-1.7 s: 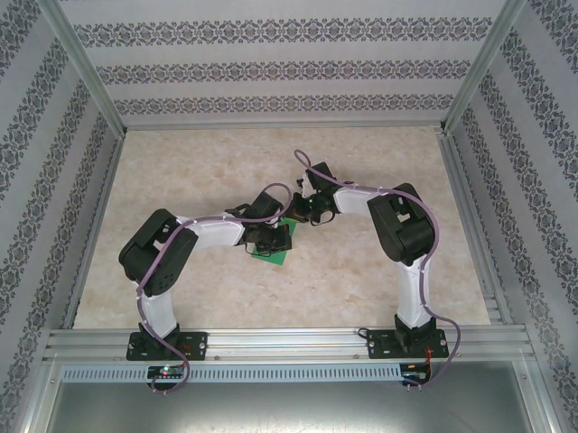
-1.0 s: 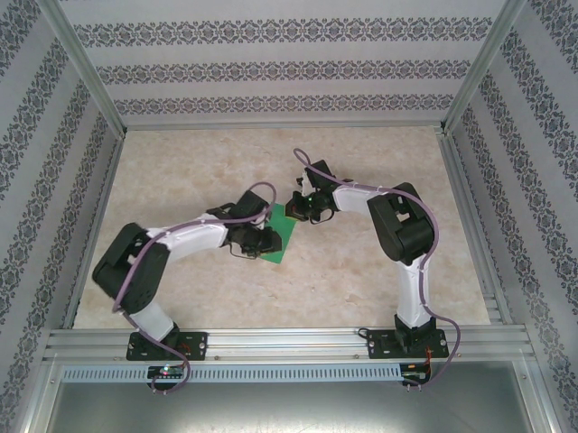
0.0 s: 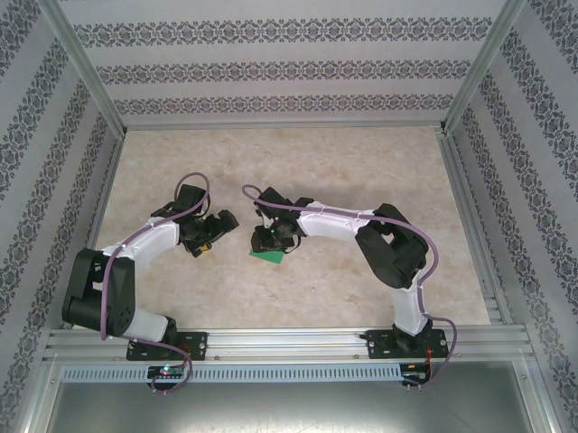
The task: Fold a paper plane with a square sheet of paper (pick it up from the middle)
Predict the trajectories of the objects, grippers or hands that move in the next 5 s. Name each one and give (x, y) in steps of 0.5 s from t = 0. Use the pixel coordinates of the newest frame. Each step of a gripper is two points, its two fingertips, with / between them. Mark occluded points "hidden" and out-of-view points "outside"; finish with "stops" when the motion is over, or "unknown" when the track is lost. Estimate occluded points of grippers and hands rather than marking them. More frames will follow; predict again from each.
robot's left gripper: (209, 245)/(234, 228) (213, 247)/(236, 232) (234, 254)/(255, 243) (252, 261)/(265, 254) (256, 261)/(266, 255) (258, 259)/(267, 253) (262, 257)/(269, 253) (272, 245)/(281, 239) (279, 240)/(287, 234) (270, 254)/(277, 250) (271, 252)/(277, 249)
robot's right gripper: (258, 249)/(267, 248) (278, 255)/(286, 253) (279, 224)/(291, 226) (286, 217)/(294, 219) (287, 217)/(294, 219) (287, 217)/(294, 219) (287, 218)/(294, 219) (286, 218)/(293, 220) (287, 219)/(293, 221) (287, 220)/(292, 221) (273, 229)/(275, 229)

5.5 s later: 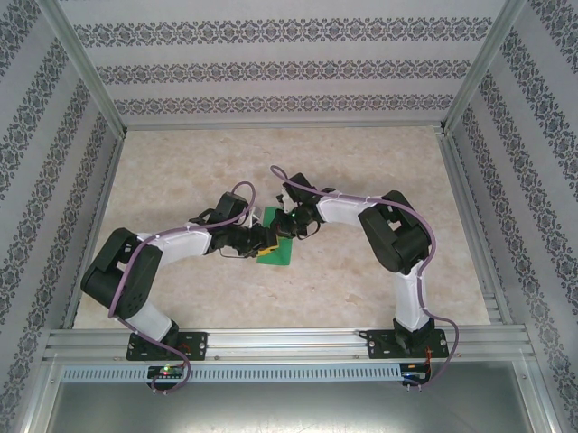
robot's left gripper: (273, 249)/(279, 245) (278, 241)/(286, 237) (280, 240)/(285, 237) stops
robot's right gripper: (272, 236)/(273, 236) (285, 227)/(288, 228) (289, 225)/(296, 229) (284, 230)/(289, 234) (285, 236)/(288, 239) stops

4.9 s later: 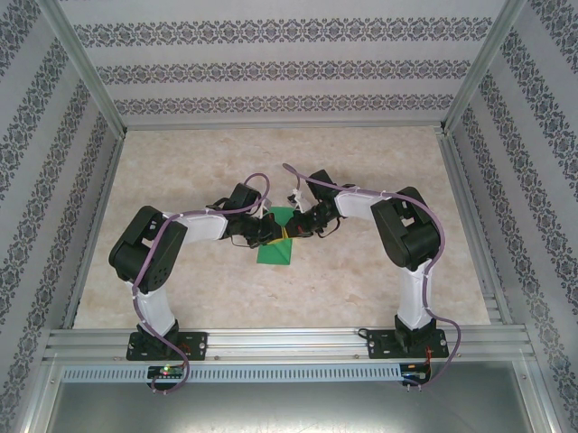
robot's left gripper: (283, 238)/(283, 238) (283, 238)/(283, 238) (282, 240)/(283, 240) (282, 241)/(283, 240) (282, 241)/(283, 241) (282, 242)/(282, 242) (282, 243)/(282, 242) (282, 243)/(282, 243) (281, 242)/(281, 242) (277, 240)/(277, 239) (268, 238)/(268, 238)

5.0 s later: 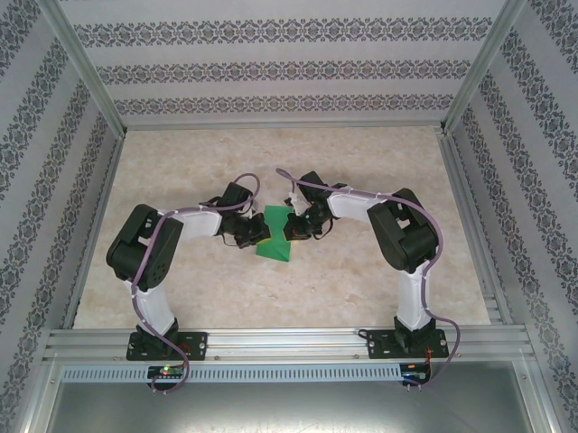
robot's left gripper: (268, 238)/(269, 238) (254, 230)/(254, 230) (266, 236)/(266, 235) (257, 231)/(258, 231) (268, 228)/(268, 227) (269, 238)/(270, 238) stops
robot's right gripper: (288, 240)/(288, 240) (288, 240)/(288, 240) (288, 240)/(288, 240) (288, 240)/(288, 240) (288, 240)/(288, 240) (286, 239)/(287, 239) (283, 242)/(283, 242) (279, 252)/(279, 252) stops

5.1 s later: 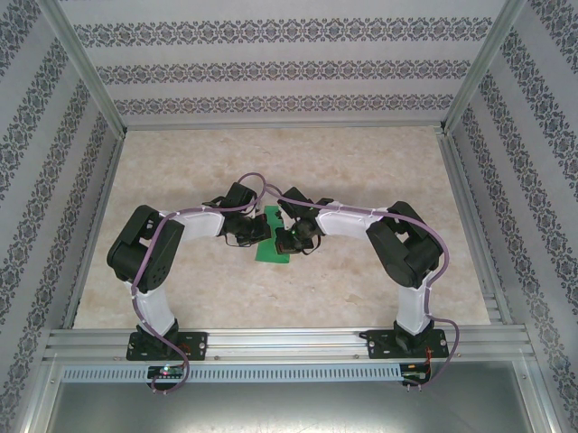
robot's right gripper: (281, 252)/(281, 252) (284, 259)/(284, 259) (283, 254)/(283, 254) (275, 247)/(275, 247) (276, 249)/(276, 249) (283, 258)/(283, 258) (287, 262)/(287, 262) (294, 268)/(294, 268) (280, 256)/(280, 256) (287, 260)/(287, 260) (287, 262)/(287, 262)

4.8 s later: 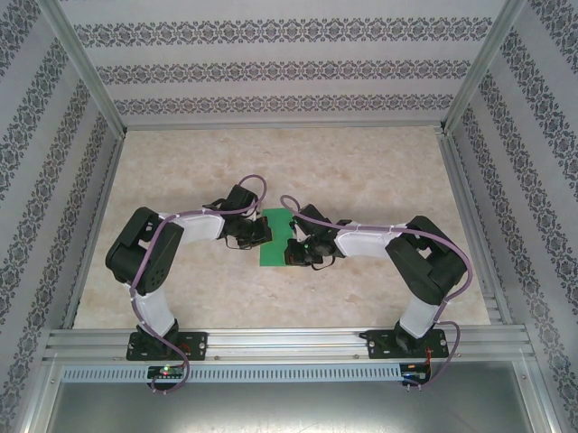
robot's left gripper: (271, 240)/(271, 240) (277, 246)/(280, 245) (268, 242)/(271, 242) (253, 234)/(258, 232) (231, 226)/(253, 215) (231, 232)/(255, 218) (245, 237)/(266, 223) (251, 239)/(272, 225) (259, 238)/(274, 227) (265, 241)/(275, 233) (269, 242)/(276, 236)
robot's right gripper: (288, 262)/(288, 262) (286, 263)/(286, 263) (286, 263)/(286, 263) (282, 261)/(283, 262) (282, 222)/(297, 225) (277, 232)/(288, 234) (279, 234)/(286, 236) (279, 241)/(287, 244) (282, 237)/(283, 237) stops

